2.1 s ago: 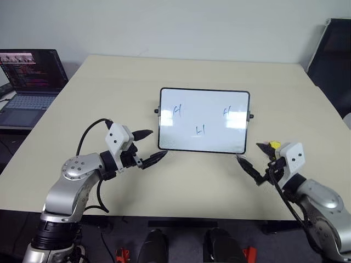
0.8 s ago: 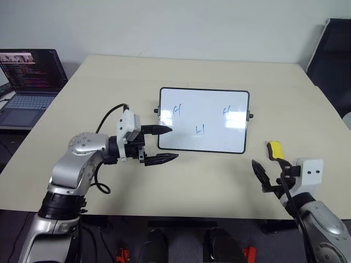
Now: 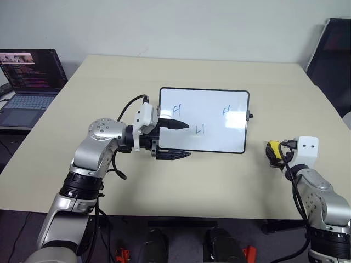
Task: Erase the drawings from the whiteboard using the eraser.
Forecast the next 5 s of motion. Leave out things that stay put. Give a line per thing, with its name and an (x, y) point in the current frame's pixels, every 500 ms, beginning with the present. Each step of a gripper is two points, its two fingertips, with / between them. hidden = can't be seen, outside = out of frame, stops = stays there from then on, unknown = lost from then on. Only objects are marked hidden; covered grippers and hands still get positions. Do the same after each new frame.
yellow and black eraser: (275, 151) (275, 150) (268, 146) (250, 125) (234, 108) (227, 111) (229, 108) (232, 111) (229, 113) (219, 122) (218, 139)
left gripper: (190, 127)/(191, 153) (190, 127)/(192, 153) (184, 126)/(189, 151) (177, 118)/(187, 141) (182, 107)/(192, 130) (182, 108)/(193, 130) (177, 114)/(187, 135) (176, 115)/(186, 135) (175, 115)/(186, 136) (172, 117)/(183, 137) (161, 125)/(172, 144)
right gripper: (267, 146)/(285, 145) (266, 144)/(282, 143) (260, 141)/(272, 139) (240, 122)/(254, 121) (227, 108)/(239, 104) (220, 113)/(232, 108) (223, 110)/(235, 105) (226, 113)/(237, 107) (223, 115)/(235, 110) (213, 124)/(225, 118) (209, 139)/(221, 133)

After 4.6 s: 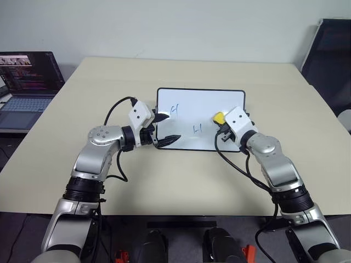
yellow and black eraser: (221, 120) (217, 143) (210, 147) (199, 127) (202, 125) (205, 128) (206, 131) (205, 129) (207, 128) (201, 135) (201, 134)
left gripper: (169, 116)/(182, 135) (158, 127)/(170, 147) (153, 134)/(164, 153) (155, 135)/(166, 155) (156, 136)/(166, 157) (157, 136)/(167, 156) (159, 136)/(168, 156) (159, 135)/(169, 156) (160, 134)/(170, 155) (161, 133)/(170, 154) (157, 128)/(168, 148)
right gripper: (215, 122)/(227, 116) (207, 143)/(219, 137) (199, 147)/(211, 140) (192, 129)/(203, 122) (196, 128)/(206, 121) (199, 132)/(208, 124) (200, 135)/(209, 126) (200, 133)/(208, 124) (201, 132)/(209, 123) (197, 139)/(204, 130) (194, 136)/(203, 127)

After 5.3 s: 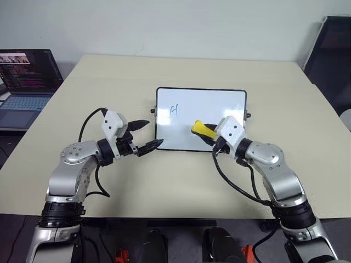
yellow and black eraser: (205, 131) (205, 136) (190, 115) (179, 114) (179, 102) (179, 101) (183, 126) (240, 118) (271, 146) (274, 141) (274, 141)
left gripper: (150, 122)/(164, 140) (141, 120)/(158, 137) (140, 117)/(157, 134) (139, 117)/(155, 134) (138, 118)/(154, 135) (138, 119)/(155, 136) (146, 116)/(161, 133) (188, 117)/(197, 141) (235, 125)/(237, 153) (238, 131)/(239, 158) (211, 123)/(218, 146)
right gripper: (192, 131)/(205, 124) (192, 135)/(205, 129) (182, 116)/(193, 109) (174, 118)/(183, 109) (174, 106)/(183, 97) (174, 105)/(182, 96) (178, 130)/(185, 121) (230, 115)/(244, 113) (263, 143)/(275, 141) (266, 138)/(279, 135) (258, 131)/(283, 131)

